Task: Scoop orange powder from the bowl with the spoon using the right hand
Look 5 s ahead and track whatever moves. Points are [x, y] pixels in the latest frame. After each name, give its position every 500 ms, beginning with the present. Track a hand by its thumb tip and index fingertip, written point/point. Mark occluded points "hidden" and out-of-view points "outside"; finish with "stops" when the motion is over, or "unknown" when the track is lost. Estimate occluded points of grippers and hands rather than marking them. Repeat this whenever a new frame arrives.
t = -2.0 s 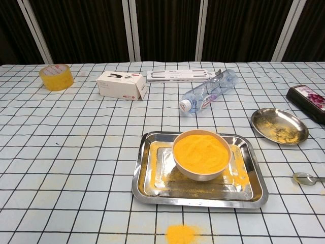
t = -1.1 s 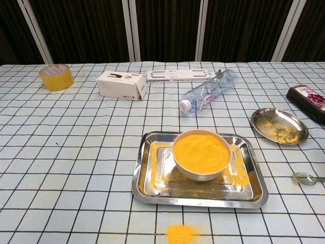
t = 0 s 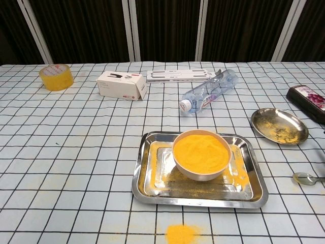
metal spoon: [313, 179] [313, 179] [313, 179] [313, 179] [313, 179] [313, 178] [311, 176] [307, 158] [287, 134] [249, 143] [235, 148]
right robot hand: [324, 183]/[324, 168] [324, 182]/[324, 167] [324, 184]/[324, 171] outside outside outside outside outside [313, 135]/[311, 132] [270, 144]/[269, 140] [255, 148]/[253, 144]

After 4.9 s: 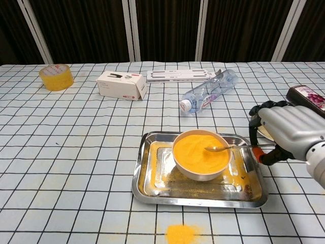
metal spoon: [236, 147] [231, 149] [230, 149] [230, 149] [230, 150] [230, 150] [230, 150] [230, 150] [230, 151] [230, 151] [230, 155]
right robot hand: [255, 148]/[254, 145] [255, 149]/[249, 139] [257, 155]/[247, 139] [262, 164]/[251, 145] [264, 166]/[253, 147] [253, 157]/[241, 139] [248, 154]/[238, 142] [246, 155]/[239, 147] [246, 155]/[240, 149] [246, 154]/[240, 149] [247, 153]/[241, 150]

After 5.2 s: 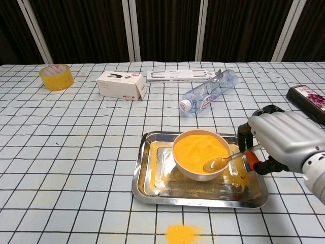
metal spoon: [231, 158] [231, 158] [230, 142] [230, 141] [230, 126] [237, 126] [240, 129] [234, 137] [233, 140] [225, 136] [229, 135]
right robot hand: [248, 152]/[242, 151] [249, 151]/[243, 150] [248, 140]/[243, 138] [248, 138]/[243, 135] [250, 121]/[244, 119] [254, 122]/[248, 120] [256, 127]/[250, 125] [247, 133]/[241, 132] [244, 137]/[238, 137] [238, 131]/[232, 131] [241, 130]/[235, 129]

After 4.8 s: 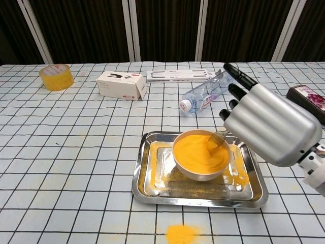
metal spoon: [230, 131] [228, 142] [222, 138] [212, 136] [220, 140] [224, 136] [220, 143] [235, 134] [237, 127] [231, 139] [221, 139]
right robot hand: [243, 126]/[237, 125] [239, 137]/[233, 137] [233, 131]/[227, 130] [224, 129]/[218, 128] [233, 134]/[226, 133] [236, 128]/[230, 127] [232, 137]/[226, 136] [248, 126]/[242, 125] [249, 118]/[243, 117] [240, 134]/[234, 133] [227, 129]/[221, 128]

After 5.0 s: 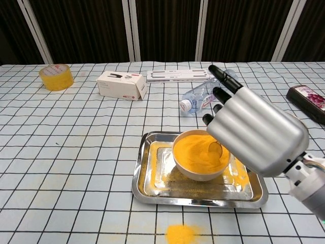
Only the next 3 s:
metal spoon: [221, 139] [231, 128] [240, 118] [298, 114] [298, 125] [297, 123] [302, 133]
right robot hand: [227, 129]/[221, 128] [237, 117]/[231, 116] [252, 105]/[246, 104] [315, 103]/[310, 99] [311, 118]/[306, 114] [311, 114]/[307, 108] [320, 112]/[312, 95]

